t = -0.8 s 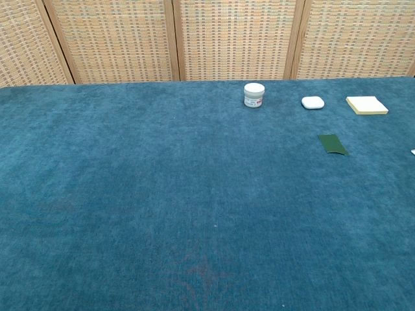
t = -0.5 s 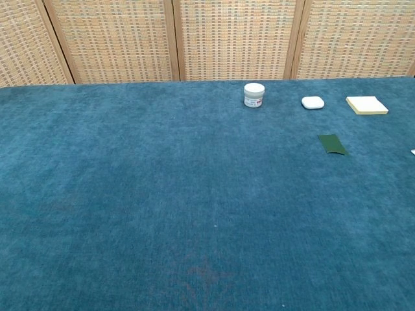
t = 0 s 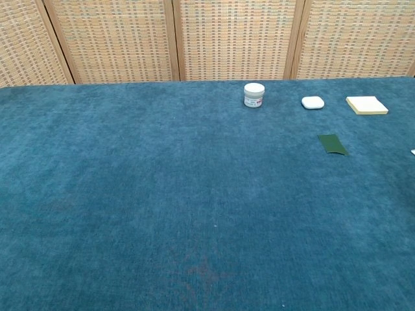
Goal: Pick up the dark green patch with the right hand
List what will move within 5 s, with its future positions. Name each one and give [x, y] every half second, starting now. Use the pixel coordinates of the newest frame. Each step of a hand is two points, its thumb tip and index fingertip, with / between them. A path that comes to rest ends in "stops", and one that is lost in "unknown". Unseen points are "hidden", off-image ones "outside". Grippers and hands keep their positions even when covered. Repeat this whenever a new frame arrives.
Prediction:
right robot hand: outside [382, 137]/[360, 100] [357, 145]/[342, 121] [337, 152]/[327, 138] [334, 156]/[325, 144] [337, 149]/[329, 136] [338, 144]/[329, 129] [336, 150]/[326, 134] [338, 155]/[329, 139] [340, 151]/[336, 141] [338, 149]/[339, 144]

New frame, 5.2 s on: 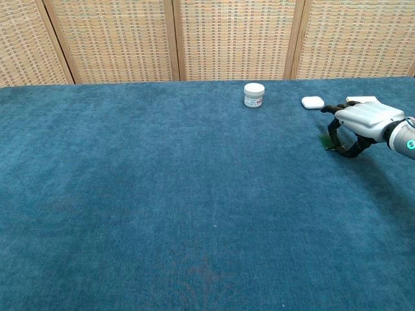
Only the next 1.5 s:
dark green patch: [333, 143] [330, 126] [325, 80] [344, 102]
right robot hand: [337, 148]/[338, 145] [331, 119]/[333, 117] [334, 69]/[336, 66] [354, 85]/[352, 30]

